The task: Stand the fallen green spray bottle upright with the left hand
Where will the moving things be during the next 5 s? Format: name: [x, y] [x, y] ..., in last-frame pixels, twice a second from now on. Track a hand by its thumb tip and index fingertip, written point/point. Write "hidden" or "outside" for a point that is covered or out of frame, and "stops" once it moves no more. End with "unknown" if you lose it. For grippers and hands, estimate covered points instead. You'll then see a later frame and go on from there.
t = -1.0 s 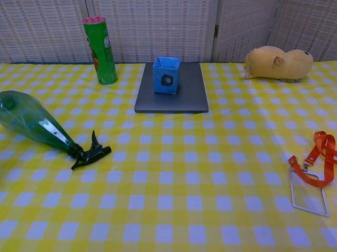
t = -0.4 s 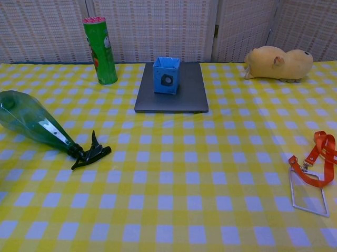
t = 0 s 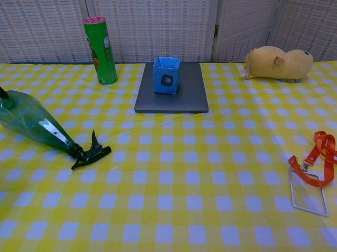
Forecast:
green spray bottle: [43, 128] [43, 128] [43, 128] [45, 121] [48, 106] [40, 84] [19, 96] [22, 96] [21, 92] [11, 105] [11, 104]
left robot hand: [0, 137]/[8, 98] [41, 149]/[57, 127] [54, 151]/[71, 132] [58, 144]/[72, 127] [62, 123]/[70, 107] [33, 88]/[29, 45] outside [5, 69]/[0, 45] outside outside outside

